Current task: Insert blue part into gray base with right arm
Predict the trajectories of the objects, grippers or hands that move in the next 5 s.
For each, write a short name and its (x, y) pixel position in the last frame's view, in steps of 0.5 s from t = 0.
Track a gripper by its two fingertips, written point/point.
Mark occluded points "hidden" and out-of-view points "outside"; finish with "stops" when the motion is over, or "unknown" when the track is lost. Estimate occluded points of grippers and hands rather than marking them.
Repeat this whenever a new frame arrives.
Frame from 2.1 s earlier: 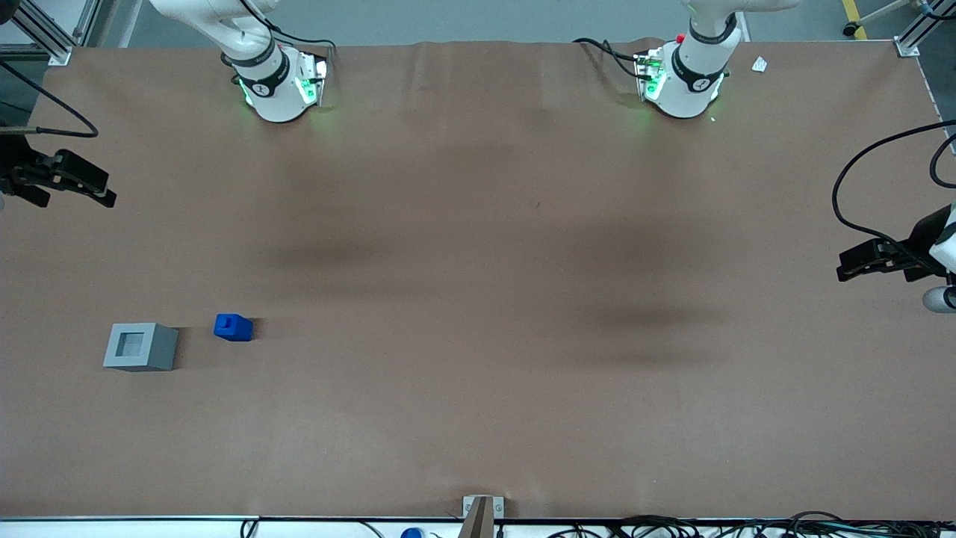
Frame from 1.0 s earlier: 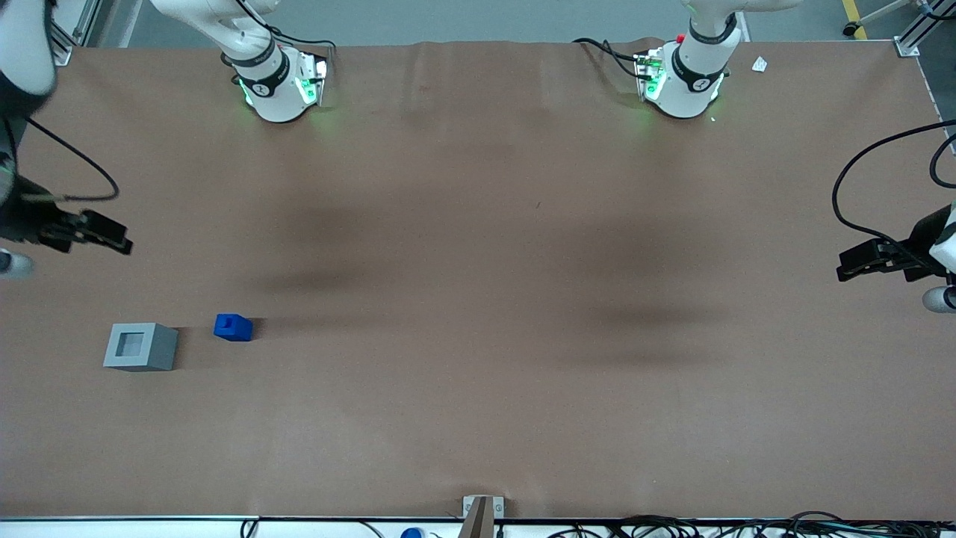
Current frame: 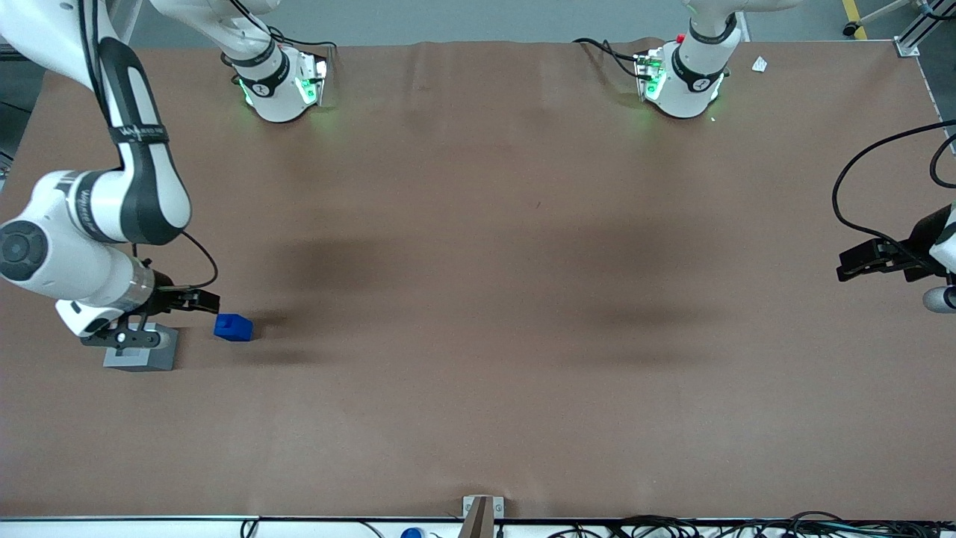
blue block: (233, 327) (233, 327) (233, 327) (218, 327) (158, 327) (118, 329) (102, 332) (109, 337) (115, 341) stops
gripper: (171, 307)/(215, 308) (200, 315)/(237, 315) (212, 324)/(244, 324) (218, 324)/(239, 324) (149, 323)/(173, 323) (90, 323)/(114, 324) (87, 332)/(111, 332) (97, 335)/(120, 335) stops

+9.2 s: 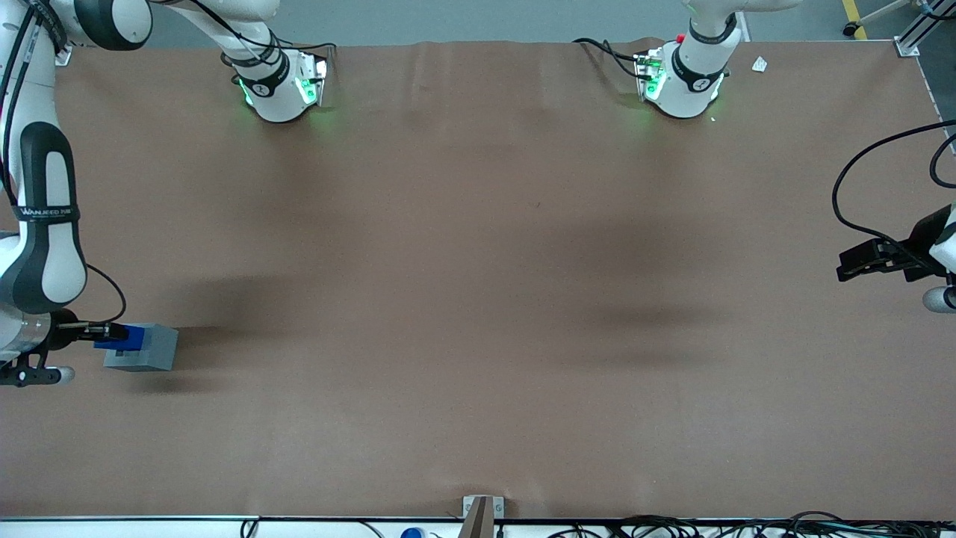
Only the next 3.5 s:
gripper: (103, 336)/(126, 335) (102, 339)/(126, 338) (104, 342)/(127, 341) (102, 342)/(129, 341) (80, 336)/(126, 333) (59, 276)/(117, 275) (45, 211)/(107, 209) (54, 145)/(117, 139)

